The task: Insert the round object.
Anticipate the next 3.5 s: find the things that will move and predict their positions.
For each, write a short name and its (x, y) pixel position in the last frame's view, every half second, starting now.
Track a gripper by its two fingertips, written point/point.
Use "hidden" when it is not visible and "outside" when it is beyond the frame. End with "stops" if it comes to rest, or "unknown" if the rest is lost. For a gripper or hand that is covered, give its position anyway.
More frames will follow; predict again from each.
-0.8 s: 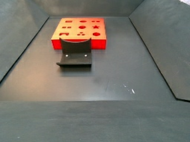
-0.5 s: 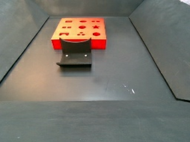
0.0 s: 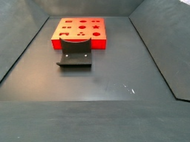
green cylinder peg: hidden (85, 1) (83, 4) (81, 8) (81, 12) (82, 17) (82, 20) (81, 24)
robot gripper: outside outside outside (75, 3)/(85, 3) (76, 8)/(85, 8) (77, 14)/(86, 13) (77, 18)/(86, 18) (77, 22)/(85, 22)

